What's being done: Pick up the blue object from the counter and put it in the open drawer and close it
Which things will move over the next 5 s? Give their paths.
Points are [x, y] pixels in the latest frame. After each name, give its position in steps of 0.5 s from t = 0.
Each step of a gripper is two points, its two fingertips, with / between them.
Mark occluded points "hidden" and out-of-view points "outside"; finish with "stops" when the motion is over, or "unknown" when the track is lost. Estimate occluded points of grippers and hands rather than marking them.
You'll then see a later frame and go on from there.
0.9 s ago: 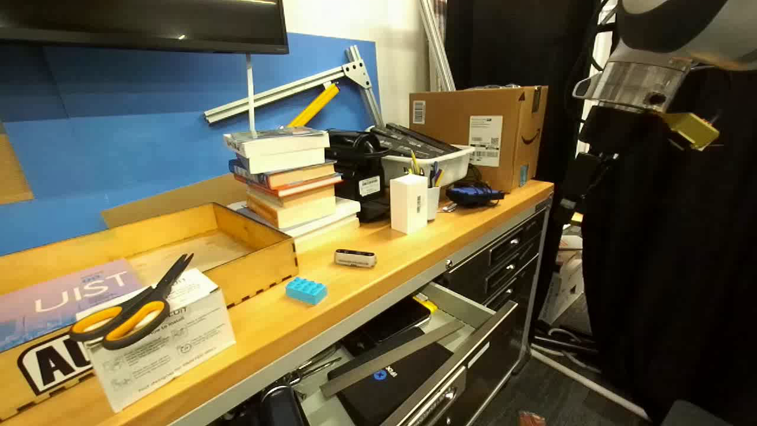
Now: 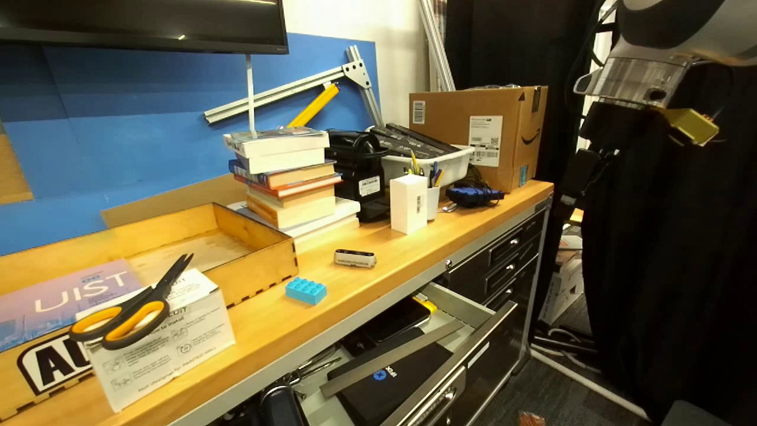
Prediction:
blue toy brick: [306, 290] [306, 290] [306, 290] [306, 290] [306, 290] [308, 290] [313, 290] [393, 289] [413, 324] [426, 347] [426, 347]
gripper: [579, 209]/[564, 219] [544, 174]/[528, 195] [441, 211]/[432, 238] [383, 246]/[369, 275] [352, 261]/[324, 291] [319, 280]/[291, 306] [323, 287]/[310, 299] [403, 285]/[397, 298] [432, 316]/[428, 330] [453, 309]/[444, 340] [515, 331]/[505, 367]

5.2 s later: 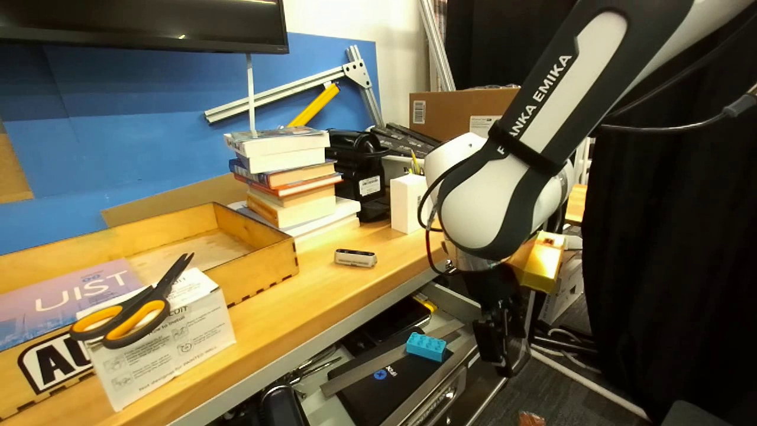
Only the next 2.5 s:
blue toy brick: [426, 347] [424, 346] [405, 333] [387, 317] hidden hidden
grey metal drawer with black front: [395, 362] [394, 362] [374, 357] [354, 357] [342, 360] [341, 361]
gripper: [519, 338]/[508, 374] [502, 346]/[478, 378] [471, 335]/[446, 366] [434, 313]/[412, 350] [415, 305]/[395, 343] [410, 302]/[387, 340]

